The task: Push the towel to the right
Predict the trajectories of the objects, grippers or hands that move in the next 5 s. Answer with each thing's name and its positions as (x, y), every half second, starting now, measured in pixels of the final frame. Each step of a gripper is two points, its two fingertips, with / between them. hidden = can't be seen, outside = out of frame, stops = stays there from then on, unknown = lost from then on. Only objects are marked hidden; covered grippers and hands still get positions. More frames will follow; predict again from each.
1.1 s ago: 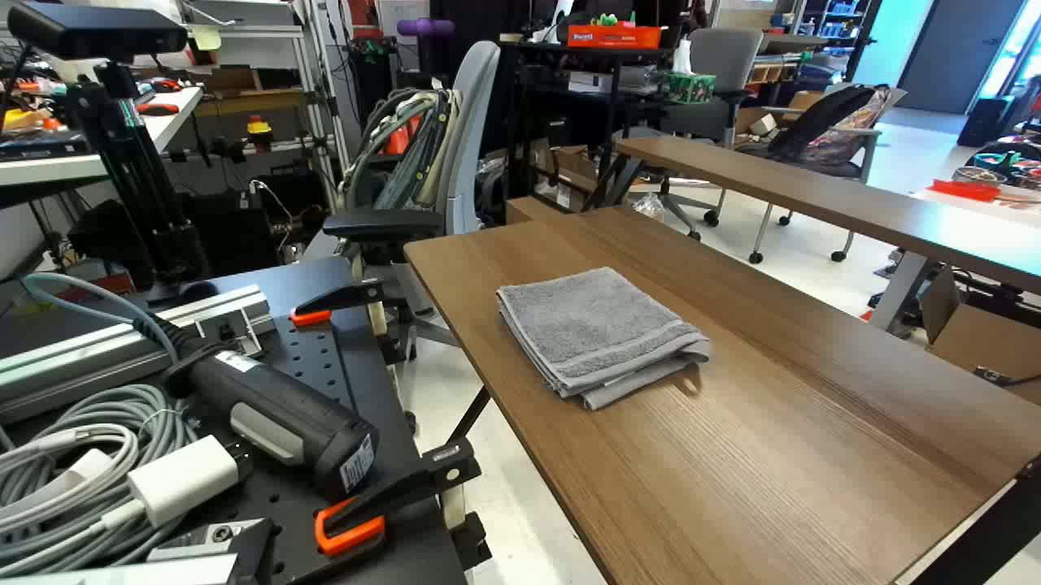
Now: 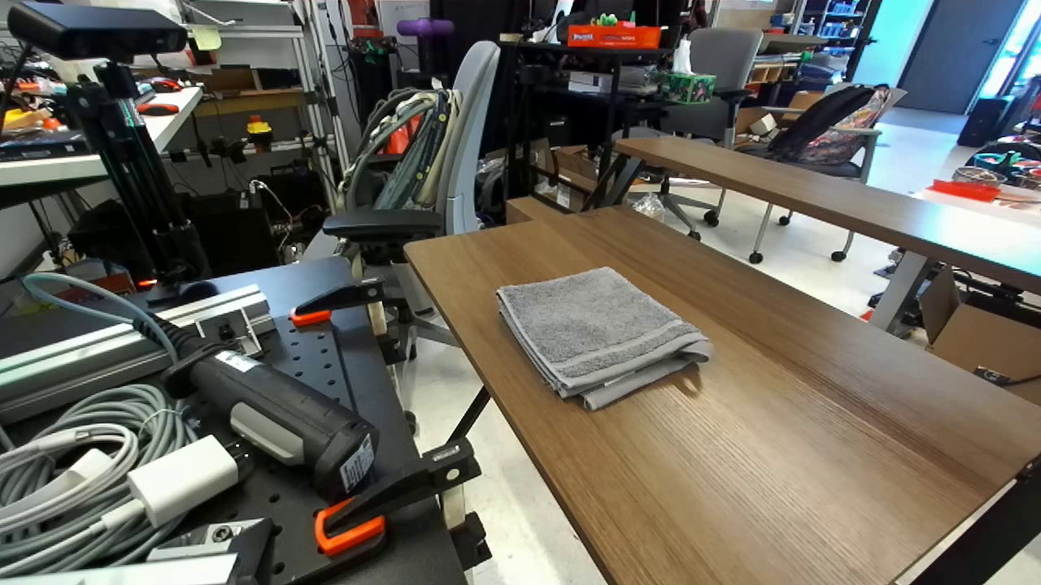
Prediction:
gripper: outside outside outside outside/(620, 12) (735, 91)/(637, 93) (707, 210)/(632, 184) (654, 289)/(593, 256) (642, 333)/(584, 298) (620, 357)/(562, 321) (612, 365)/(551, 329) (612, 357)/(551, 323)

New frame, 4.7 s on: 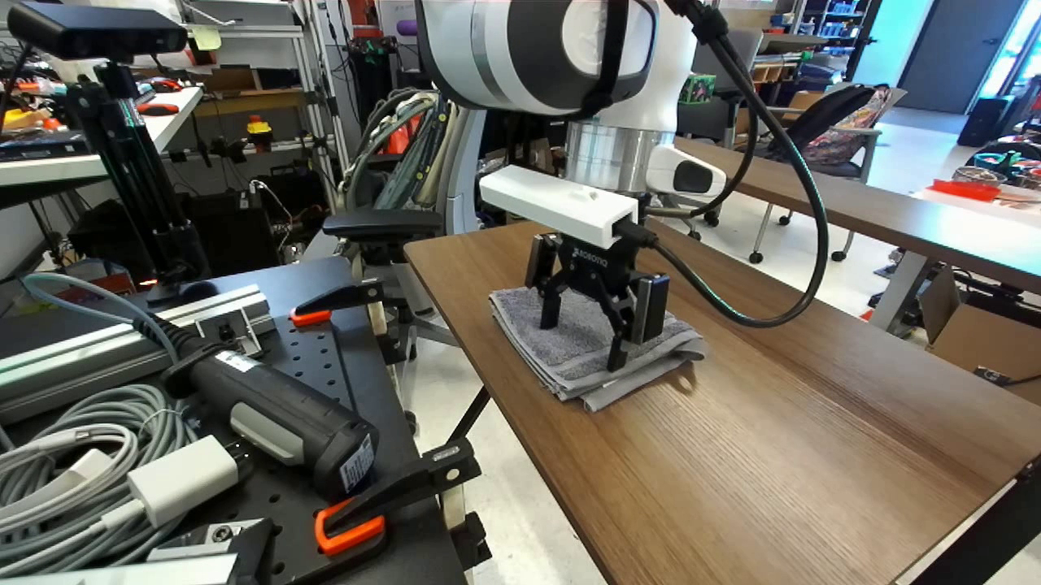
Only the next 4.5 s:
folded gray towel: (594, 336) (597, 323) (602, 319) (609, 317) (643, 317) (682, 335) (730, 363) (752, 377) (770, 389) (787, 400)
gripper: (612, 365)/(550, 329) (617, 350)/(556, 317) (651, 320)/(589, 293) (664, 320)/(603, 295) (698, 322)/(635, 295) (740, 346)/(673, 310) (795, 386)/(721, 336) (842, 440)/(764, 371) (871, 432)/(788, 361) (869, 410)/(784, 342)

